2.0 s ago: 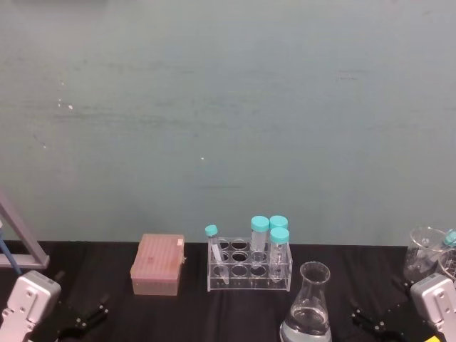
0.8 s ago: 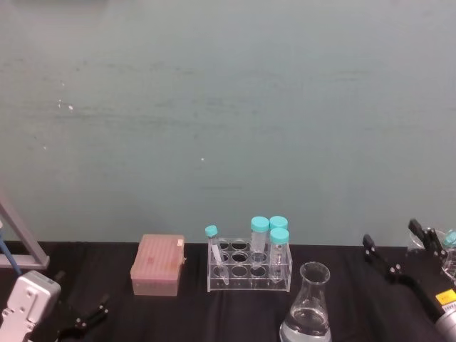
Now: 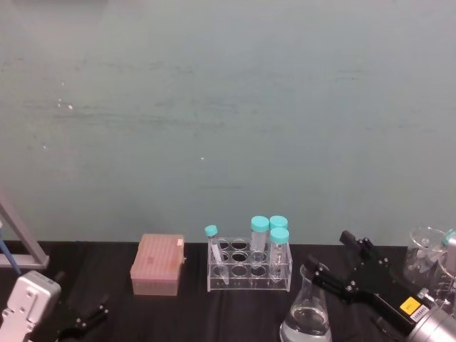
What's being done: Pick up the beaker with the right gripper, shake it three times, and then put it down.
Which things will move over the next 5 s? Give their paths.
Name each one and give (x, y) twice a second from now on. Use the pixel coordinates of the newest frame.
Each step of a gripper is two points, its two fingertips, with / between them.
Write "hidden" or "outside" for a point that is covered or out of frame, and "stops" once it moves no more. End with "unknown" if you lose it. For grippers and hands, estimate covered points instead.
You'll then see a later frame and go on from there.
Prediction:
glass conical flask with liquid: (307, 312) (307, 312) (307, 312) (307, 312) (307, 312) (307, 312) (307, 312) (309, 310) (310, 302) (311, 293) (309, 287)
robot's right gripper: (308, 262)/(342, 239) (306, 277)/(341, 257) (303, 289)/(337, 270) (294, 293)/(328, 275) (292, 292)/(326, 275) (289, 291)/(322, 275) (291, 290)/(320, 275) (298, 286)/(313, 278) (298, 286)/(313, 278) (298, 279)/(313, 271) (304, 253)/(320, 245)

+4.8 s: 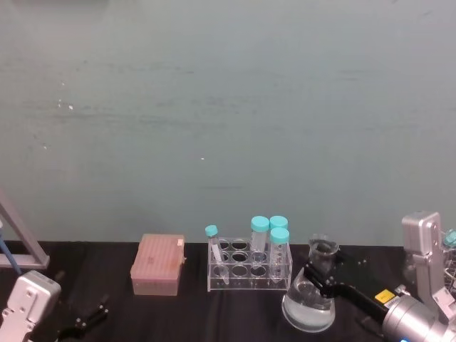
glass conical flask with liquid: (312, 289) (304, 286) (311, 283) (318, 280) (328, 274) (339, 267) (334, 279) (330, 288) stops
robot's right gripper: (302, 256)/(318, 248) (303, 249)/(317, 246) (318, 233)/(322, 245) (323, 245)/(339, 239) (336, 259)/(346, 240) (328, 244)/(344, 231) (324, 250)/(339, 242) (319, 259)/(335, 251) stops

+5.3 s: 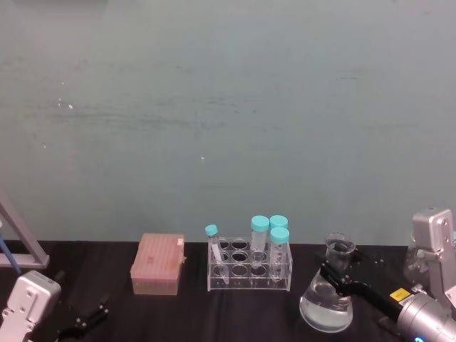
glass conical flask with liquid: (329, 288) (329, 288) (329, 288) (329, 288) (329, 287) (332, 285) (340, 281) (349, 277) (368, 257) (337, 279) (325, 291)
robot's right gripper: (319, 258)/(335, 250) (319, 258)/(335, 250) (319, 258)/(335, 250) (319, 258)/(335, 250) (319, 258)/(335, 250) (318, 242)/(330, 244) (313, 238)/(319, 248) (322, 255)/(338, 243) (334, 258)/(344, 238) (314, 253)/(330, 243) (311, 263)/(327, 254)

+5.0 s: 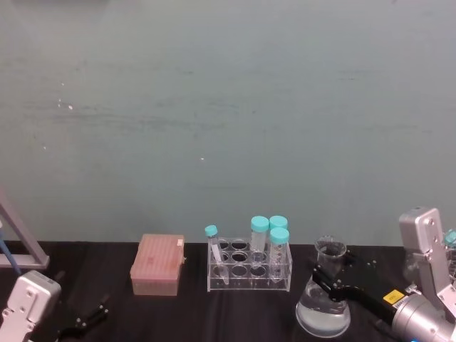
glass conical flask with liquid: (325, 291) (325, 291) (325, 291) (319, 291) (301, 279) (323, 285) (361, 277) (354, 281) (335, 288) (331, 292) (331, 292)
robot's right gripper: (311, 263)/(327, 254) (311, 263)/(327, 254) (311, 262)/(327, 253) (311, 258)/(326, 252) (322, 238)/(326, 250) (324, 247)/(337, 248) (340, 267)/(353, 249) (341, 260)/(353, 242) (322, 257)/(339, 249) (320, 261)/(336, 253) (320, 260)/(336, 252)

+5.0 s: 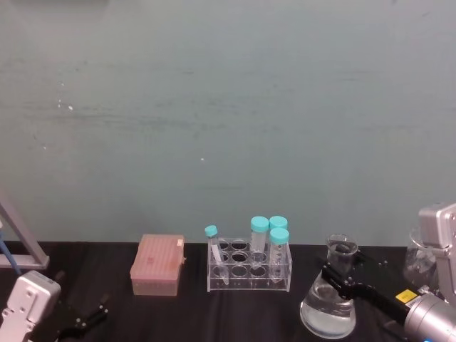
glass conical flask with liquid: (331, 292) (331, 291) (331, 289) (315, 296) (312, 300) (312, 303) (312, 306) (311, 306) (309, 308) stops
robot's right gripper: (320, 260)/(336, 252) (320, 261)/(337, 252) (318, 259)/(334, 252) (304, 266)/(320, 259) (301, 270)/(317, 262) (301, 275)/(317, 267) (301, 277)/(317, 270) (300, 278)/(316, 271) (299, 281)/(314, 274) stops

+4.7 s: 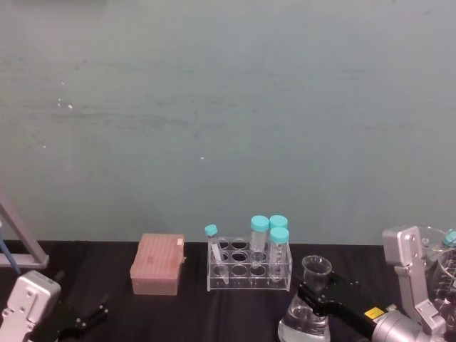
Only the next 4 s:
robot's right gripper: (297, 280)/(312, 273) (296, 280)/(312, 273) (296, 281)/(311, 274) (290, 283)/(317, 271) (287, 285)/(321, 270) (294, 255)/(330, 238) (380, 241)/(426, 237) (380, 268)/(424, 265) (381, 267)/(425, 264)

